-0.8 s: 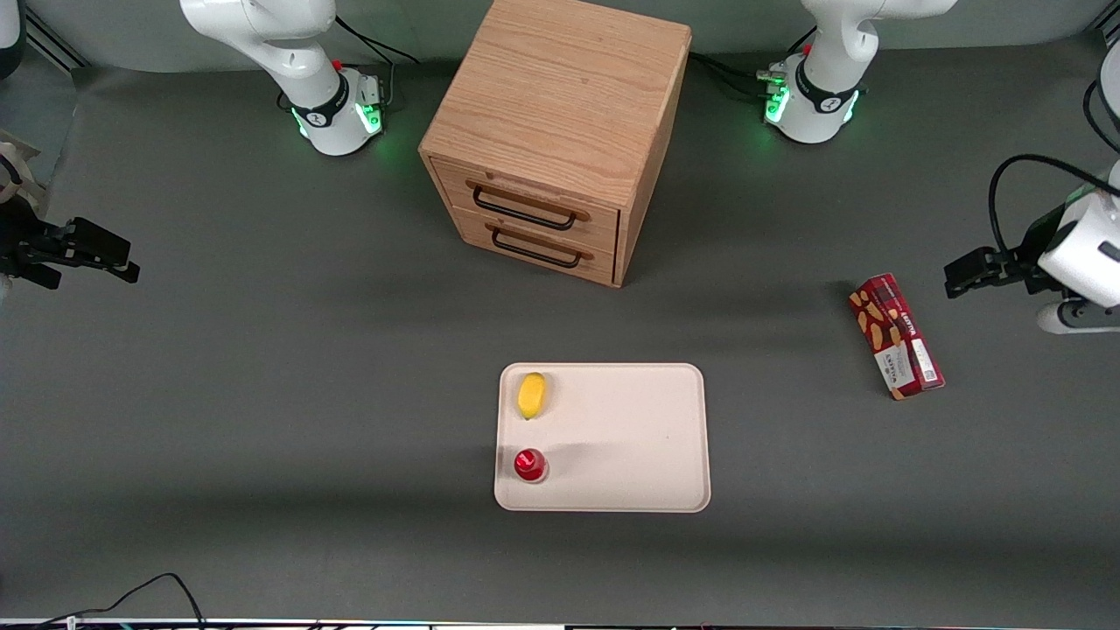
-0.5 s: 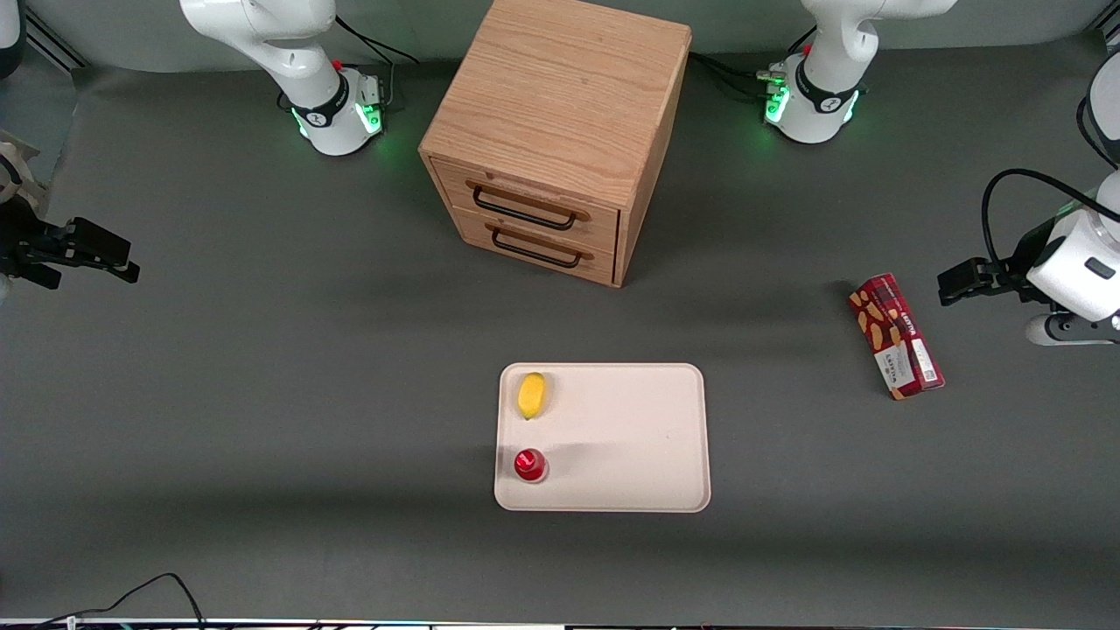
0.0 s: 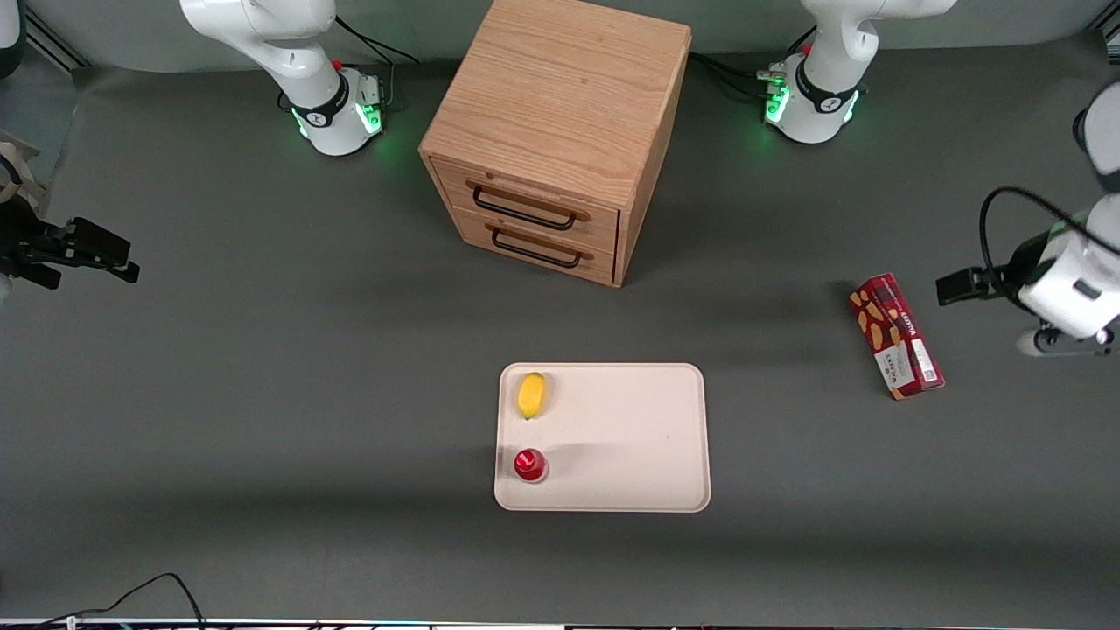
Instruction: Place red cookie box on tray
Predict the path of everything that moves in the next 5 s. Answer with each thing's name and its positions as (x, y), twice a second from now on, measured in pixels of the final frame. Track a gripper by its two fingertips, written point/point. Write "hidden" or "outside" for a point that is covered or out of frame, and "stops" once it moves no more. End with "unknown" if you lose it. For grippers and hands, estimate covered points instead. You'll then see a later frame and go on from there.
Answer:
red cookie box: (896, 336) (896, 336) (896, 336) (896, 336) (899, 336) (957, 293) (963, 268) (813, 303) (686, 366) (662, 405) (665, 418)
gripper: (943, 297)/(1014, 292) (917, 337)/(975, 330) (893, 349)/(945, 341) (882, 355)/(923, 349) (897, 355)/(909, 354) (945, 324)/(957, 323) (984, 284)/(1000, 283) (806, 323)/(820, 320) (674, 393)/(685, 388) (672, 432)/(682, 428) (669, 439)/(679, 436)

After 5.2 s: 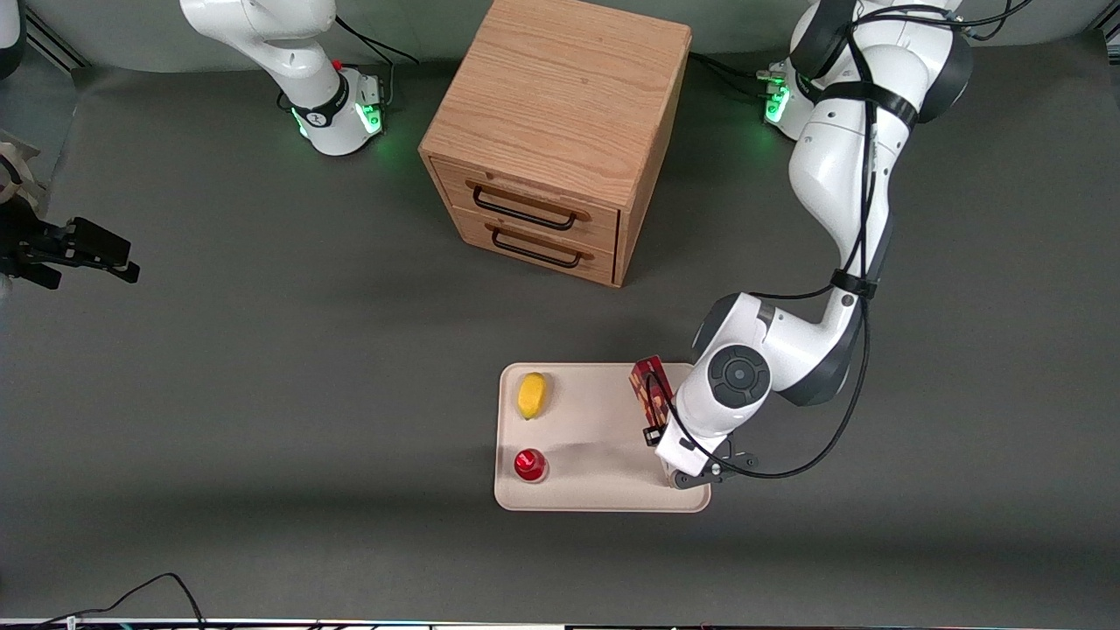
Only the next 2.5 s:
gripper: (668, 441)/(678, 439) (673, 445)/(689, 440) (662, 443)/(711, 430) (694, 385)/(751, 368) (813, 339)/(881, 325) (896, 308)/(962, 300)

